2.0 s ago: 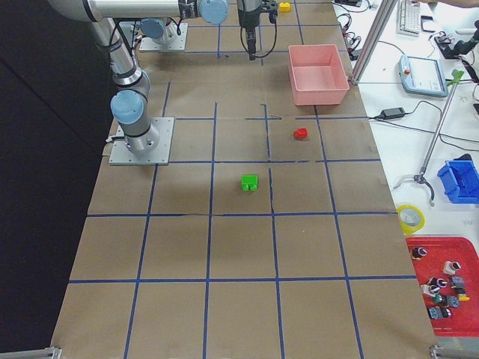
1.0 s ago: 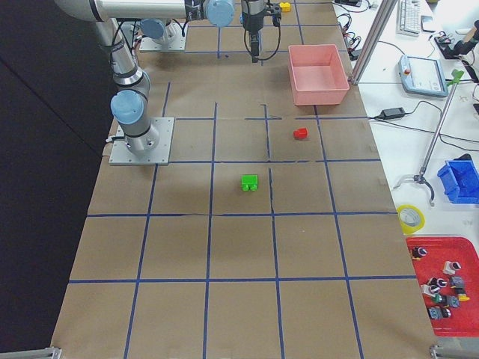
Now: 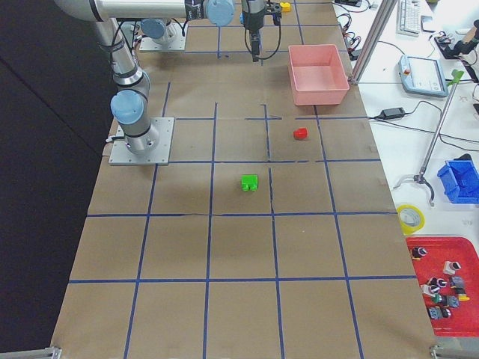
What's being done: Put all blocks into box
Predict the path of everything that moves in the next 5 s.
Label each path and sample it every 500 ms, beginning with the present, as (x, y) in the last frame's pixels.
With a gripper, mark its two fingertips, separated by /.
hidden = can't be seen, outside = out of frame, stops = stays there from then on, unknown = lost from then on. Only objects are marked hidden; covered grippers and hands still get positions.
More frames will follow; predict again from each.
robot's left gripper: outside outside outside outside outside (259, 4)/(258, 11) (255, 14)/(253, 21) (253, 15)/(252, 23) (254, 15)/(252, 22) (253, 18)/(251, 26) (252, 21)/(250, 27)
robot's right gripper: (255, 47)/(256, 62) (254, 48)/(255, 63) (253, 49)/(253, 63) (252, 50)/(253, 64) (255, 56)/(258, 71) (259, 80)/(265, 97) (261, 109)/(267, 127) (253, 140)/(258, 160) (251, 160)/(255, 179) (251, 170)/(254, 190) (249, 172)/(252, 192)

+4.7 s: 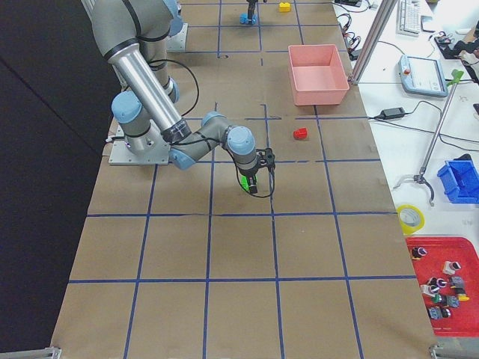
green block: (249, 182) (249, 182) (249, 182) (249, 182) (249, 183) (250, 183) (251, 182) (254, 180) (262, 171) (278, 149) (292, 119)
blue block: (248, 19) (247, 19) (246, 19) hidden hidden hidden (311, 19) (313, 39) (313, 55) (313, 63) (312, 67)
robot's left gripper: (253, 19)/(251, 26) (251, 22)/(250, 27) (252, 19)/(251, 24) outside/(263, 1) outside outside/(304, 5) (319, 22)/(323, 27) (320, 45)/(324, 51) (318, 53)/(322, 60) (322, 35)/(327, 45) (321, 2)/(326, 10)
robot's right gripper: (251, 172)/(254, 191) (249, 173)/(252, 192) (247, 175)/(250, 194) (246, 176)/(248, 195) (247, 177)/(249, 194) (248, 179)/(249, 193) (248, 179)/(249, 192) (250, 177)/(251, 190) (258, 172)/(260, 185) (273, 157)/(278, 170) (292, 113)/(299, 125)

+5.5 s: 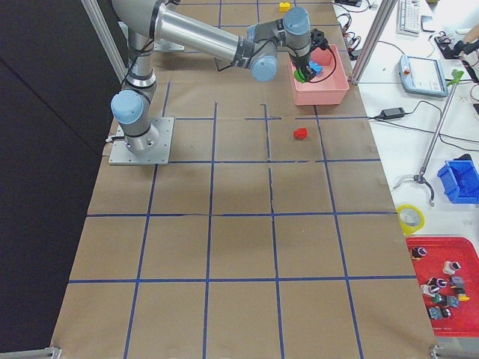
green block: (302, 75) (306, 77) (310, 80) (309, 84) (309, 86) hidden hidden hidden hidden hidden hidden
robot's left gripper: outside outside outside outside/(294, 4) (287, 5)/(289, 12) (284, 7)/(285, 13) (283, 8)/(284, 13) (285, 4)/(286, 9) outside outside (312, 20)/(317, 25)
robot's right gripper: (300, 71)/(307, 81) (306, 56)/(314, 65) (313, 51)/(323, 61) (312, 53)/(326, 65) (309, 79)/(320, 92) (299, 99)/(305, 113) (293, 112)/(298, 126) (296, 121)/(301, 135) (296, 127)/(300, 141) stops

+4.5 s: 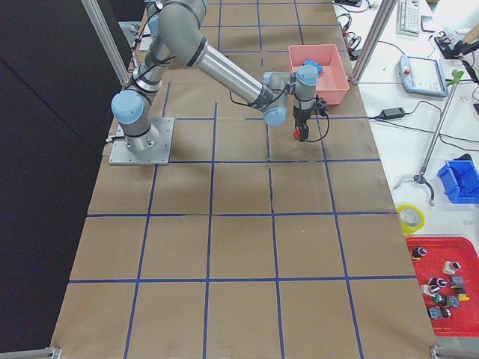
red block: (300, 133) (300, 133) (300, 133) (302, 126) (303, 108) (304, 84) (306, 58) (307, 54) (308, 50) (306, 55) (299, 75)
yellow block: hidden hidden (315, 53) hidden (311, 78) (311, 78) (311, 78) (311, 78) (311, 78) (312, 78) (314, 79)
robot's left gripper: outside (312, 20)/(317, 25) (312, 50)/(317, 56) (313, 50)/(319, 57) (314, 21)/(322, 28) outside outside outside outside outside outside
robot's right gripper: (297, 128)/(301, 142) (297, 126)/(301, 140) (297, 131)/(299, 138) (300, 127)/(302, 133) (300, 112)/(301, 117) (306, 76)/(307, 82) (305, 59)/(305, 64) (306, 58)/(306, 65) (306, 51)/(306, 66) (308, 44)/(308, 60) (308, 38)/(308, 53)

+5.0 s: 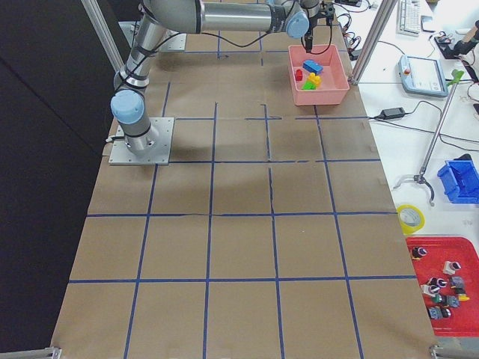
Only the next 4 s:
robot's right gripper: (308, 38)/(308, 53) (295, 29)/(294, 44) (277, 28)/(280, 41) (256, 36)/(258, 49) (244, 54)/(243, 68) (249, 41)/(248, 56) (249, 36)/(249, 51) (246, 42)/(247, 56) (248, 44)/(248, 58)

